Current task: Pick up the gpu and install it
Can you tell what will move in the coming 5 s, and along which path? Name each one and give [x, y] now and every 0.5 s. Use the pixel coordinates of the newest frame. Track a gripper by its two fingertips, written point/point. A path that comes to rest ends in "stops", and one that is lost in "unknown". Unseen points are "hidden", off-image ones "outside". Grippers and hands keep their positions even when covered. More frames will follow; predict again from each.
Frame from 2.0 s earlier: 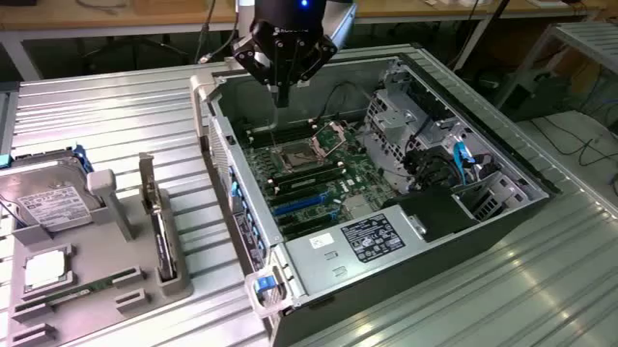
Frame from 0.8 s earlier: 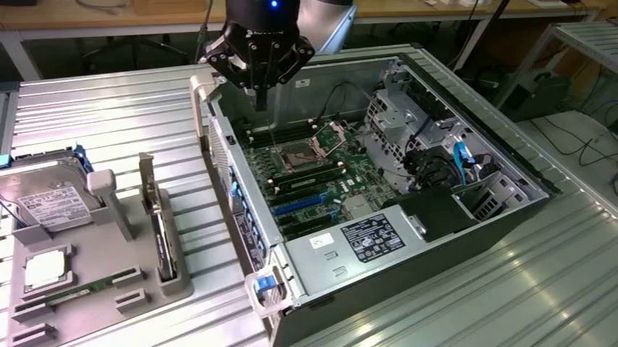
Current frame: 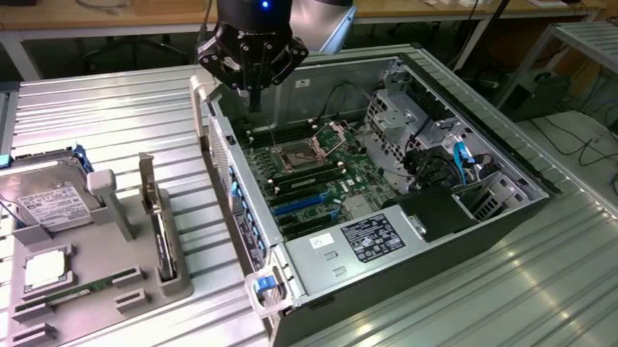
gripper: [254, 108]/[254, 108] [239, 111]/[238, 111] [229, 113]/[228, 113] [224, 114]/[224, 114] [220, 115]/[220, 115] [214, 116]/[214, 116] [209, 117]/[209, 117] [202, 118]/[201, 118] [196, 119]/[196, 119] [191, 120]/[190, 120] [186, 121]/[185, 121]

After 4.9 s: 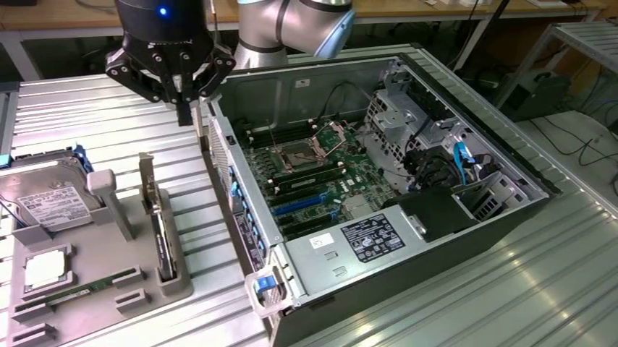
gripper: [187, 121]/[186, 121] [183, 122]/[182, 122] [179, 123]/[179, 123] [175, 123]/[175, 124] [171, 124]/[171, 124] [167, 125]/[167, 125] [164, 126]/[163, 126] [160, 128]/[160, 128] [160, 132]/[159, 132] [149, 136]/[148, 136] [147, 137]/[147, 137]

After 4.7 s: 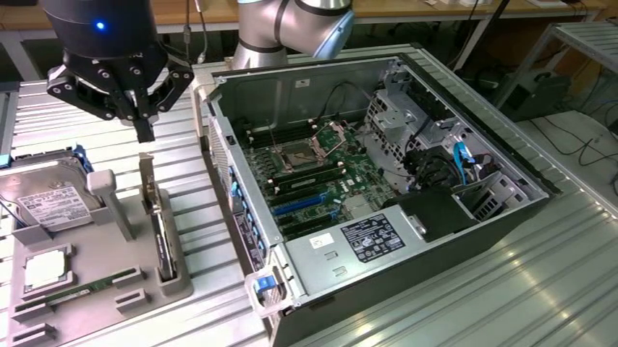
gripper: [147, 137]/[147, 137] [147, 137]/[147, 137] [147, 137]/[147, 137] [148, 137]/[146, 137] [159, 135]/[135, 139] [169, 132]/[122, 140] [168, 134]/[121, 143] [166, 137]/[119, 148] [168, 143]/[120, 154] [169, 149]/[121, 161] [170, 152]/[121, 164]

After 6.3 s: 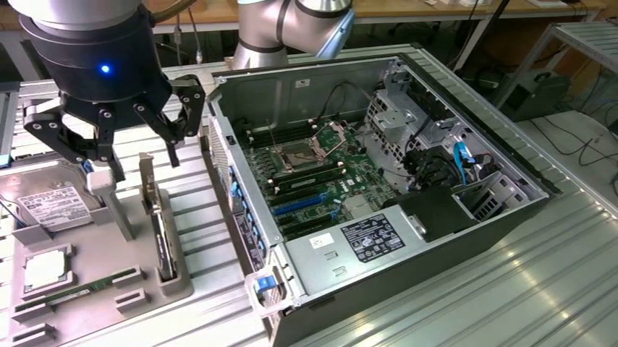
gripper: [172, 161]/[123, 174] [172, 165]/[124, 178] [172, 169]/[124, 182] [172, 170]/[124, 183] [172, 171]/[124, 184] [172, 174]/[124, 187] [172, 177]/[124, 190] [173, 182]/[126, 195] [174, 187]/[128, 200] [175, 191]/[130, 204] [176, 194]/[132, 207]

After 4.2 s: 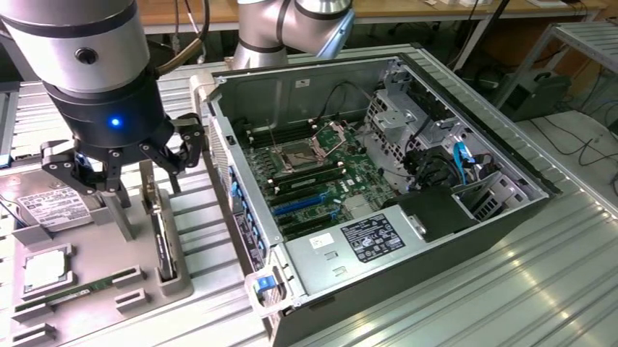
gripper: [174, 188]/[129, 201] [175, 192]/[131, 205] [176, 195]/[133, 209] [176, 199]/[133, 212] [178, 204]/[135, 217] [179, 208]/[137, 221] [180, 211]/[138, 224] [180, 213]/[139, 226] stops

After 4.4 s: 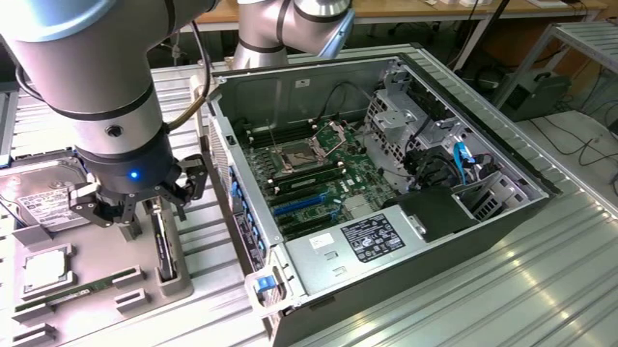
gripper: [181, 216]/[141, 229] [181, 215]/[141, 228] [181, 219]/[142, 231] [180, 221]/[142, 233] [180, 223]/[142, 236] [180, 225]/[142, 238] [180, 227]/[143, 239] [181, 229]/[143, 241] [181, 231]/[144, 243] [181, 231]/[144, 243] [176, 233]/[150, 242]

